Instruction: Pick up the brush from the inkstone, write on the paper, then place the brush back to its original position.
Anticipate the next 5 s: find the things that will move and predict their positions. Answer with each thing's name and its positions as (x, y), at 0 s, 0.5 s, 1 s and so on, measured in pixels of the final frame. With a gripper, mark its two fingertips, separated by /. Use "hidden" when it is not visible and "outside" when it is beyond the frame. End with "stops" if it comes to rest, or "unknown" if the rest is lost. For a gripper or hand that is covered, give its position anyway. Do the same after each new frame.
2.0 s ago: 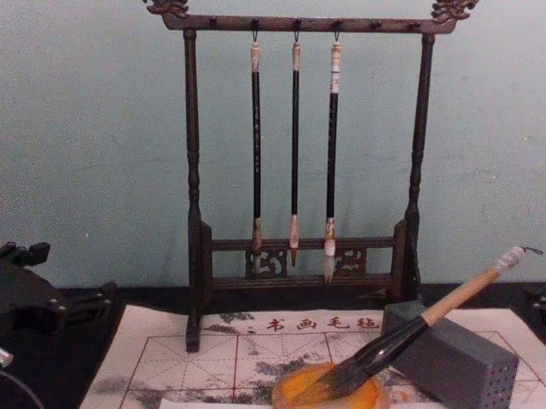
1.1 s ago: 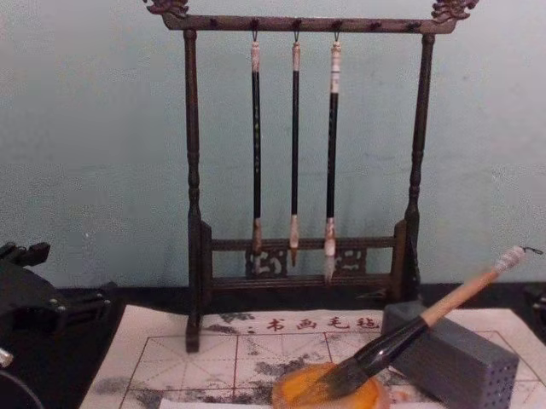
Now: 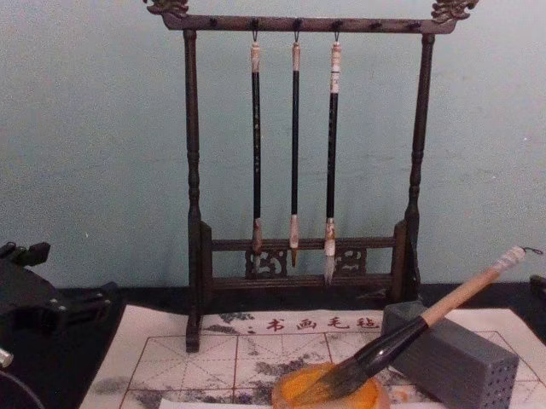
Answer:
robot's right gripper: (537, 281)/outside (522, 279)/outside (503, 267)/outside (475, 258)/(514, 301) (462, 254)/(499, 299) (462, 251)/(499, 296) (462, 252)/(499, 298) (462, 252)/(500, 298) (464, 255)/(496, 294) (473, 266)/(488, 284) (478, 271)/(486, 281)

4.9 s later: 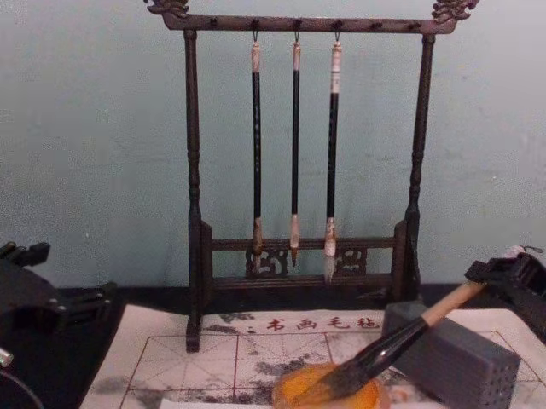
large calligraphy brush with wooden handle: (404, 333) (404, 333) (409, 325) (413, 314) (415, 303) (411, 298) (405, 319) (401, 349) (389, 355) (377, 362) (364, 368)
robot's right gripper: (478, 271)/(486, 281) (478, 271)/(486, 281) (482, 260)/(489, 271) (486, 245)/(492, 256) (491, 233)/(496, 245) (487, 221)/(492, 234) (474, 231)/(478, 243) (452, 254)/(457, 265) (435, 263)/(440, 275) (417, 267)/(423, 278) (409, 273)/(415, 284)

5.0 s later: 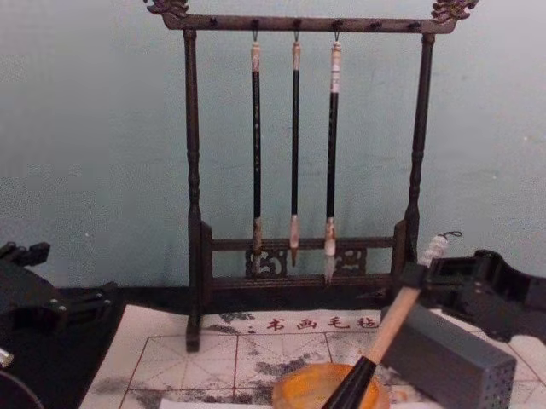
large calligraphy brush with wooden handle: (364, 368) (364, 370) (366, 370) (374, 366) (385, 357) (393, 349) (393, 335) (393, 328) (393, 327) (393, 322) (395, 309)
robot's right gripper: (409, 273)/(415, 284) (406, 276)/(412, 286) (410, 276)/(416, 285) (419, 272)/(425, 282) (430, 265)/(436, 275) (440, 258)/(446, 268) (447, 243)/(453, 254) (451, 235)/(457, 246) (452, 234)/(457, 245) (453, 231)/(459, 242) (459, 222)/(465, 233)

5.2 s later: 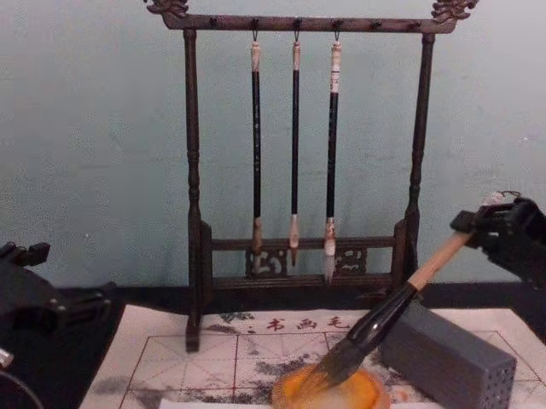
large calligraphy brush with wooden handle: (396, 303) (401, 309) (404, 315) (404, 321) (405, 327) (405, 331) stops
robot's right gripper: (464, 220)/(470, 232) (471, 229)/(477, 240) (474, 238)/(481, 249) (474, 246)/(481, 257) (474, 254)/(481, 266) (477, 262)/(484, 274) (476, 262)/(484, 274) (476, 262)/(484, 273) (467, 250)/(489, 282) (462, 239)/(497, 292) (462, 239)/(497, 292)

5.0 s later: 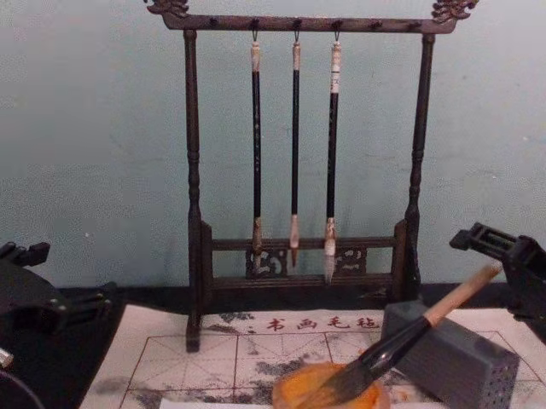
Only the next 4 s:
robot's right gripper: (462, 239)/(497, 292) (484, 227)/(524, 272) (514, 254)/outside (519, 300)/outside stops

